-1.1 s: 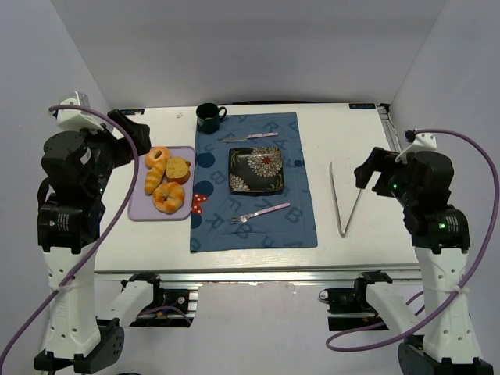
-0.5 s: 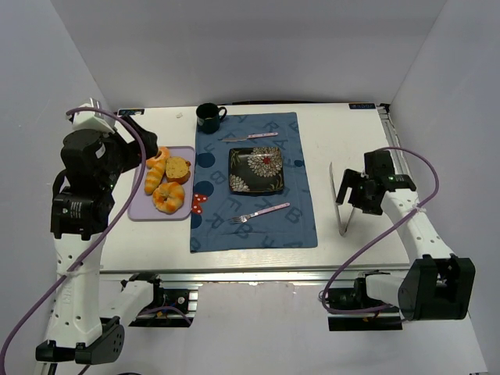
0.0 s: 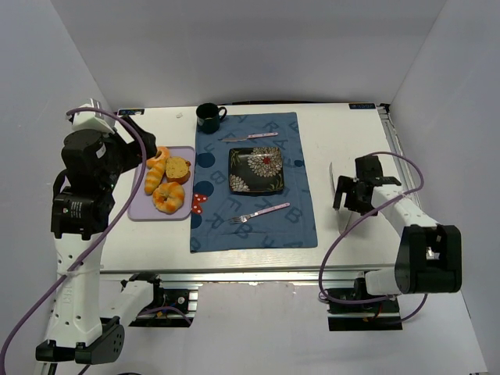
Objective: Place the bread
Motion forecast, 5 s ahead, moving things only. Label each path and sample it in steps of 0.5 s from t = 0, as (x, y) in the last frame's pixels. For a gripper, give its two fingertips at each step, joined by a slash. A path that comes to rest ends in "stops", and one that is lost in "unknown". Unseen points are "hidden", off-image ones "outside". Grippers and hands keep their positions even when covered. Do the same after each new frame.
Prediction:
metal tongs: (345, 200) (345, 200) (345, 194) (331, 152) (265, 172) (202, 195) (194, 200) (195, 203) (196, 206) (211, 188) (260, 157)
round golden bread roll: (168, 197) (168, 197) (168, 197) (168, 197) (168, 197) (168, 197) (169, 198) (171, 199) (173, 200) (189, 176) (239, 137)
robot's left gripper: (123, 148)/(152, 134) (123, 151)/(152, 138) (122, 154)/(152, 141) (112, 144)/(143, 130) (57, 131)/(92, 109) (46, 149)/(82, 125) (50, 149)/(86, 125) (56, 151)/(91, 128) (53, 154)/(89, 130) (50, 152)/(86, 129) (49, 151)/(85, 127)
robot's right gripper: (337, 208)/(361, 213) (334, 205)/(358, 210) (339, 201)/(351, 204) (327, 156)/(340, 157) (215, 177)/(226, 173) (192, 205)/(204, 198) (190, 212)/(204, 203) (191, 214)/(205, 205) (199, 213)/(199, 213) (192, 200)/(194, 199) (272, 157)/(274, 157)

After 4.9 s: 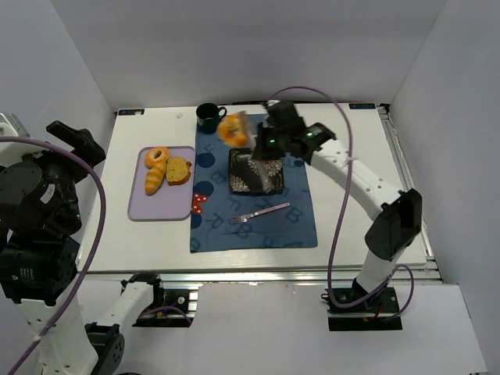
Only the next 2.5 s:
metal tongs: (255, 152) (272, 172) (273, 178) (279, 169) (320, 180) (342, 200)
round golden bread roll: (234, 130) (254, 156) (258, 166) (260, 170) stops
robot's left gripper: (48, 152)/(84, 128) (50, 150)/(86, 127) (52, 150)/(87, 127) (55, 149)/(90, 126) (57, 149)/(92, 126) (61, 149)/(95, 127)
robot's right gripper: (252, 158)/(255, 158) (270, 173)/(273, 173) (270, 188)/(280, 189) (270, 173)/(284, 174) (322, 168)/(338, 173) (335, 201)/(353, 205)

